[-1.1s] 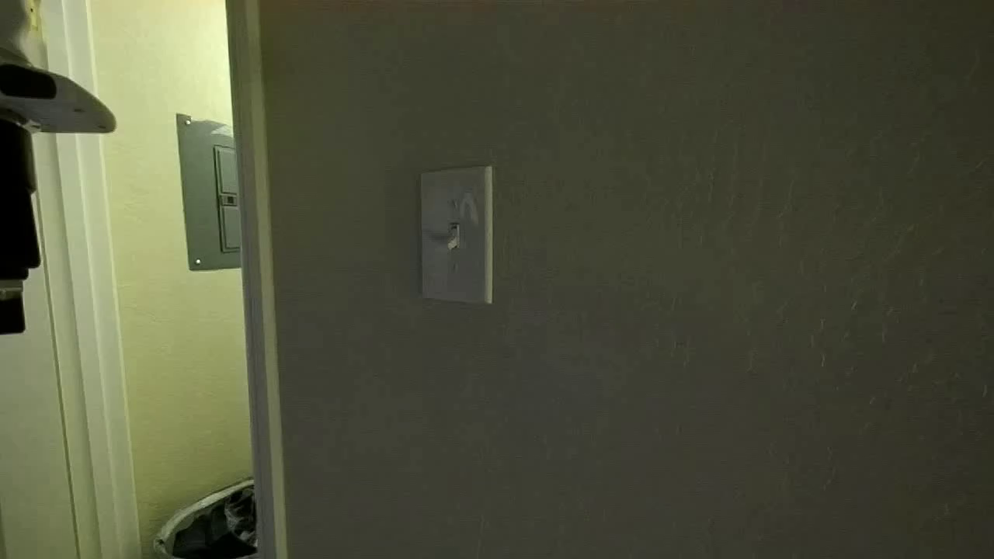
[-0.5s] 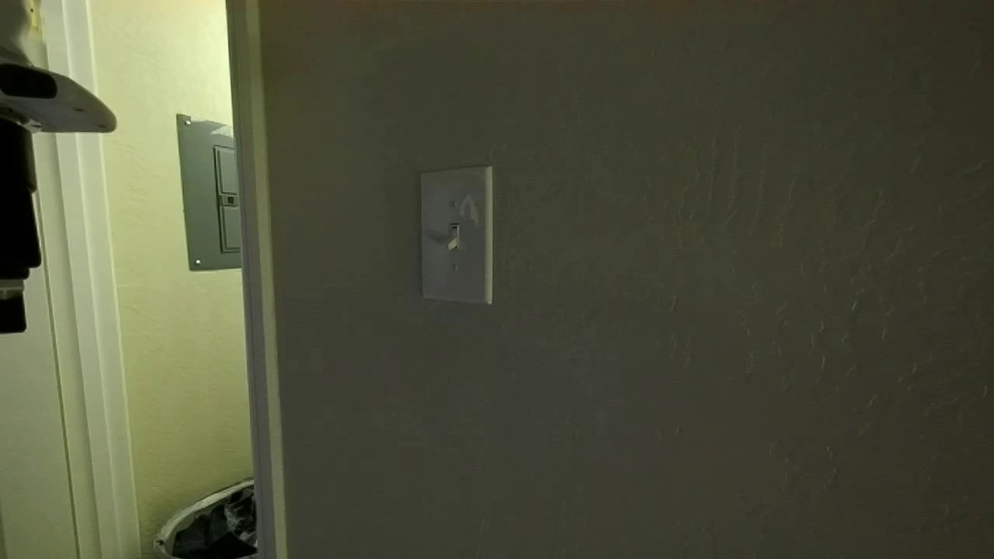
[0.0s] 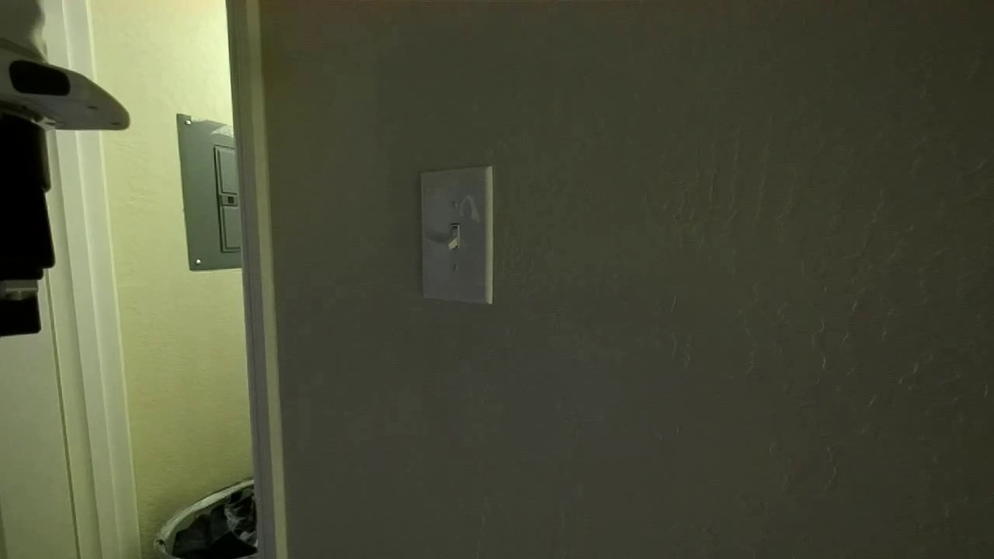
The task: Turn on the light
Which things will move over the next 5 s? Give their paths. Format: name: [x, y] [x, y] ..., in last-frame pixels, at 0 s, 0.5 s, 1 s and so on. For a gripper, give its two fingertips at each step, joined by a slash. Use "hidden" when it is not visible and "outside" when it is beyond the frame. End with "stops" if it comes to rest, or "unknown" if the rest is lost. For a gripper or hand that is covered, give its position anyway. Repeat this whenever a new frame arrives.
gripper: [17, 335]/outside [104, 361]/[58, 355] [120, 407]/[76, 398] [134, 400]/[88, 392] [265, 368]/[213, 366] [349, 353]/[293, 348] [356, 352]/[300, 344] [427, 307]/[371, 304] [455, 264]/[424, 266] [457, 265]/[448, 266] [471, 263]/[441, 264]

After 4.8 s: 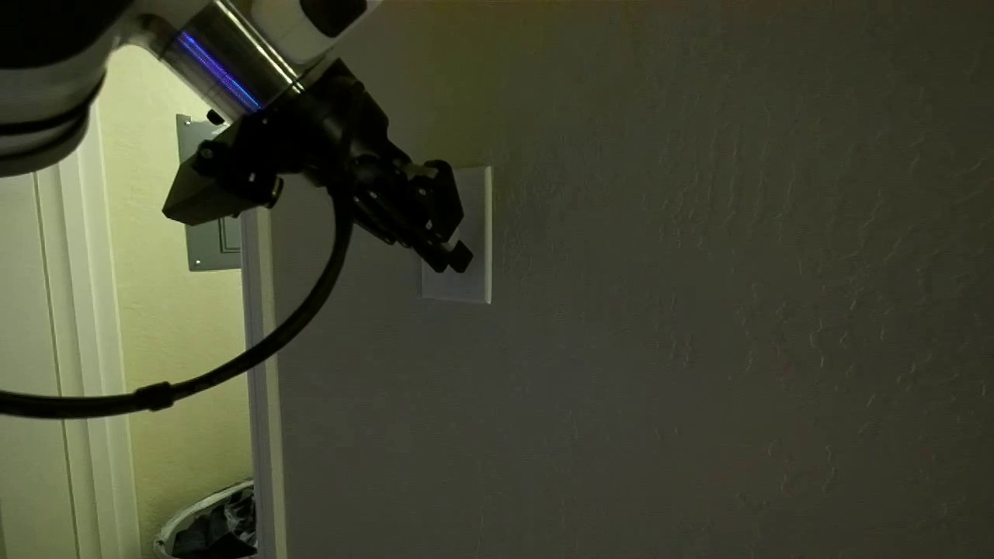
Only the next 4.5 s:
gripper: [464, 267]/[445, 267] [468, 256]/[445, 257] [452, 257]/[446, 258] [449, 251]/[444, 251] [448, 241]/[442, 242] [449, 236]/[443, 237] [449, 235]/[443, 236] [422, 165]/[396, 177] [370, 185]/[312, 205] [302, 273]/[241, 271]

